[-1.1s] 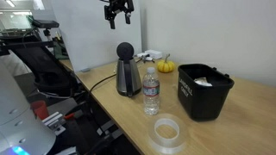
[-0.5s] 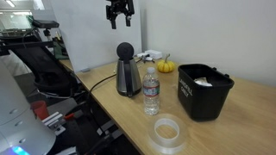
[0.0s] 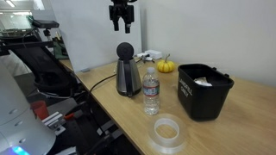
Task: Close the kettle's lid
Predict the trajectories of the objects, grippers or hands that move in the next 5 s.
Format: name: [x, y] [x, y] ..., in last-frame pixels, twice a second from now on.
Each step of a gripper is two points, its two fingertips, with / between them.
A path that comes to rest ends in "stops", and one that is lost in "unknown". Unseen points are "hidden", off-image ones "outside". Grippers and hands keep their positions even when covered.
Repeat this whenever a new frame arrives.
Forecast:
round black kettle lid: [125, 51] [125, 51] [125, 51] [125, 51] [125, 51] [125, 52] [125, 55] [125, 58] stops
gripper: [128, 33]/[117, 31] [125, 35]/[121, 33] [123, 40]/[123, 40] [123, 43]/[123, 43] [126, 48]/[126, 47] [129, 46]/[129, 46] [128, 50]/[128, 50] [126, 56]/[126, 56] [124, 56]/[124, 56] [124, 54]/[124, 54] [125, 43]/[125, 43]

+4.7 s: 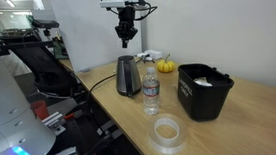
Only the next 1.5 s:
gripper: [125, 48]/[125, 48] [125, 40]/[124, 40] [127, 35]/[119, 35] [127, 35]/[119, 35]

